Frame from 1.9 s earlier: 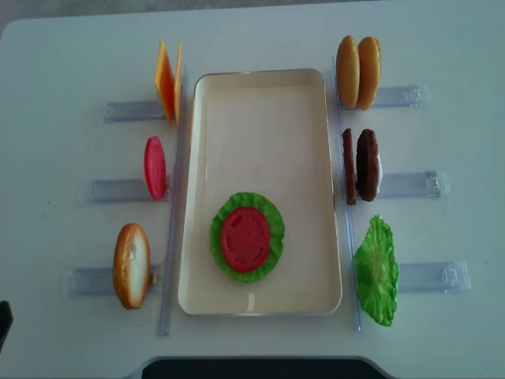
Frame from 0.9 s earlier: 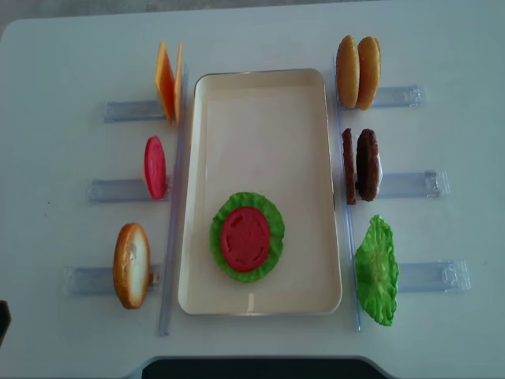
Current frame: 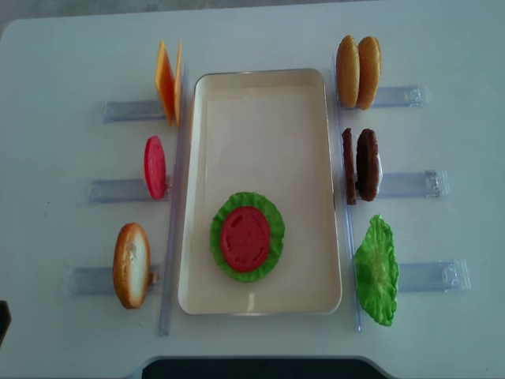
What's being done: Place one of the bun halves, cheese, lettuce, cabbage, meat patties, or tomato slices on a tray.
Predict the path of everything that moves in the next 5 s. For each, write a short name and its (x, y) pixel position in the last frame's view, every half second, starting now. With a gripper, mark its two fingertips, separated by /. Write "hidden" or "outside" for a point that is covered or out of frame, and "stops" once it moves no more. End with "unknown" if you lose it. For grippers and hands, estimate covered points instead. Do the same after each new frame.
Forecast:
right black gripper: outside outside (416, 160)/(454, 159) (349, 149)/(386, 146) (327, 146)/(363, 141) (341, 148)/(376, 144) (336, 153)/(371, 149) (332, 157)/(365, 154) (329, 168)/(362, 166) (329, 178)/(362, 178) (326, 169)/(362, 174)

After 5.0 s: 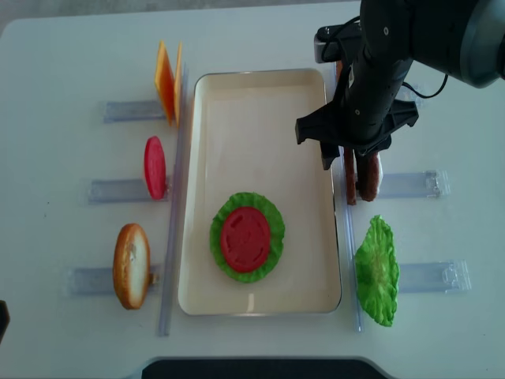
brown meat patty: (349, 167) (349, 167) (348, 167) (350, 163) (355, 156) (360, 150) (352, 168) (312, 222) (248, 258) (224, 245) (226, 240)
right black gripper: (326, 169)/(362, 174) (325, 167)/(362, 172) (329, 165)/(357, 166) (337, 158)/(355, 157) (344, 149)/(358, 148) (351, 139)/(361, 139) (344, 156)/(354, 155) (306, 209)/(316, 208) (249, 245)/(257, 247) (233, 230)/(239, 234) (236, 225)/(241, 229)

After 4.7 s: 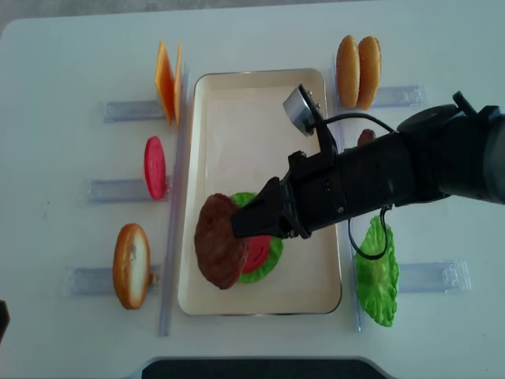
brown meat patty: (222, 241) (230, 239) (237, 237) (238, 234) (238, 233) (239, 235) stops
right black gripper: (232, 225)/(238, 229) (239, 224)/(244, 228) (246, 223)/(251, 227) (247, 220)/(252, 224) (245, 218)/(255, 224) (248, 205)/(266, 212) (277, 179)/(297, 188) (409, 168)/(433, 177) outside outside outside

